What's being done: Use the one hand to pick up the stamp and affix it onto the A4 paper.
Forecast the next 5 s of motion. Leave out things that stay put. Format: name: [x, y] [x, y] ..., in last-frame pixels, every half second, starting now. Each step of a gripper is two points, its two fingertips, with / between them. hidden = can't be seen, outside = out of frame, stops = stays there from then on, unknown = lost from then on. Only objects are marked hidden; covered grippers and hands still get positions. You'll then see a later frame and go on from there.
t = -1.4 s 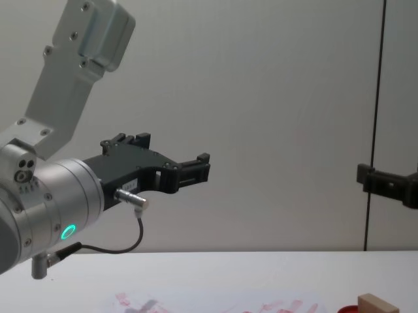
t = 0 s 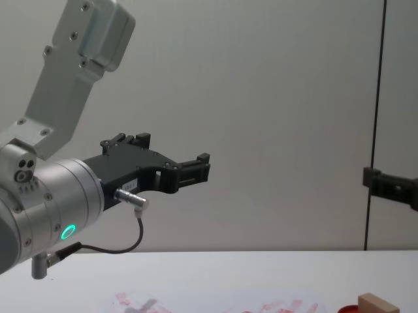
wooden block stamp: [378, 311] [378, 311] [378, 311] [378, 311] [378, 311] [376, 301] [372, 288] [330, 226] [259, 240] hidden hidden
right gripper: [367, 176]/[417, 165] [395, 230]/[417, 215] [396, 277]/[417, 258] [369, 303]/[414, 281] [358, 311]/[396, 293] [359, 300]/[386, 286] [361, 284]/[378, 276] [319, 218]/[336, 211] [249, 235]/[266, 226] [244, 274]/[262, 270] [240, 312]/[258, 312]

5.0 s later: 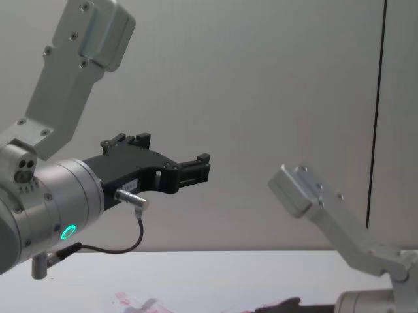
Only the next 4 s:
wooden block stamp: hidden hidden hidden hidden [354, 231] [390, 254] [378, 283] hidden hidden
right gripper: [240, 312]/[258, 312] outside outside outside [346, 227]/[364, 221] [381, 250]/[398, 243] [369, 279]/[387, 272] [359, 293]/[390, 279] [351, 304]/[393, 285]

